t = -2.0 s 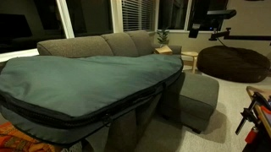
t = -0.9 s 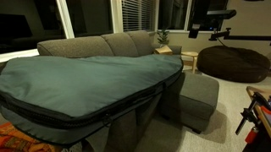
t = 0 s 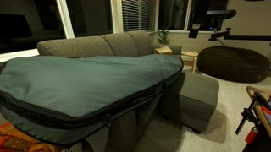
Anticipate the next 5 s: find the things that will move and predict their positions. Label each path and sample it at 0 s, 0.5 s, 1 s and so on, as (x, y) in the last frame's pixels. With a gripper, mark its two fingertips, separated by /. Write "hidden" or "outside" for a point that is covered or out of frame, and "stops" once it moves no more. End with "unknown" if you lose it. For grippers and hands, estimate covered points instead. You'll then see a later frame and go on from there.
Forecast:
robot gripper: (192, 38)/(194, 36) (192, 38)/(194, 36) (192, 38)/(194, 36) (189, 42)/(191, 39) (184, 46)/(186, 42) (178, 52)/(181, 47) (170, 59)/(173, 53) (162, 66)/(167, 58) (153, 73)/(161, 64) (144, 80)/(155, 69) (142, 89)/(155, 77)

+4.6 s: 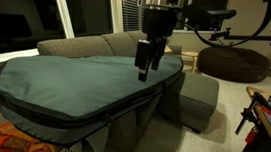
robot gripper: (142, 81)/(154, 70) (143, 91)/(155, 79) (143, 101)/(156, 88) (140, 108)/(153, 94) (137, 114)/(150, 101) (135, 123)/(147, 108) (129, 129)/(142, 113) (124, 132)/(137, 116) (121, 133)/(133, 117) (116, 135)/(128, 118) (111, 134)/(123, 118)

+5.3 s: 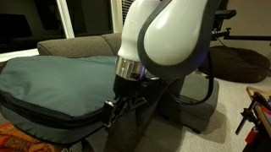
black zipper pull: (107, 121) (107, 121) (107, 121) (107, 121) (107, 121) (108, 122) (107, 122) (106, 123) (105, 124) (103, 124) (102, 125)
robot gripper: (107, 132)/(121, 116) (104, 132)/(118, 117) (103, 133)/(116, 118) (101, 133)/(115, 118) (102, 131)/(113, 120) (106, 128)/(109, 125) (107, 129)/(108, 126) (105, 130)/(107, 127) (104, 131)/(106, 128) (102, 132)/(104, 129) (101, 132)/(103, 130)

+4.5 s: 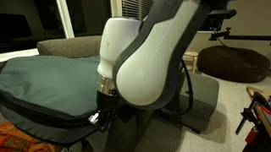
black zipper pull: (103, 124) (102, 125) (101, 125) (100, 126) (100, 126) (99, 127) (98, 127) (97, 128) hidden hidden (93, 129)
robot gripper: (102, 132)/(104, 129) (101, 132)/(103, 129) (100, 132)/(102, 130) (99, 133)/(101, 130) (99, 133)/(101, 130) (98, 133)/(100, 131) (97, 133)/(100, 131) (96, 134)/(98, 131) (94, 134)/(96, 132) (92, 134)/(95, 131) (92, 133)/(94, 130)

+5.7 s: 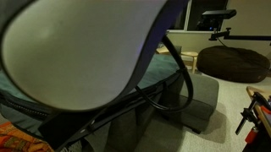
black zipper pull: (91, 130) (89, 130) (87, 131) (84, 131) (83, 132) (80, 132) (79, 133) (73, 133) (76, 133) stops
robot gripper: (90, 133)/(92, 130) (89, 133)/(91, 130) (87, 134)/(89, 131) (85, 135)/(87, 132) (83, 135)/(85, 132) (81, 135)/(83, 133) (79, 137)/(81, 134) (68, 146)/(71, 142) (56, 150)/(67, 143) stops

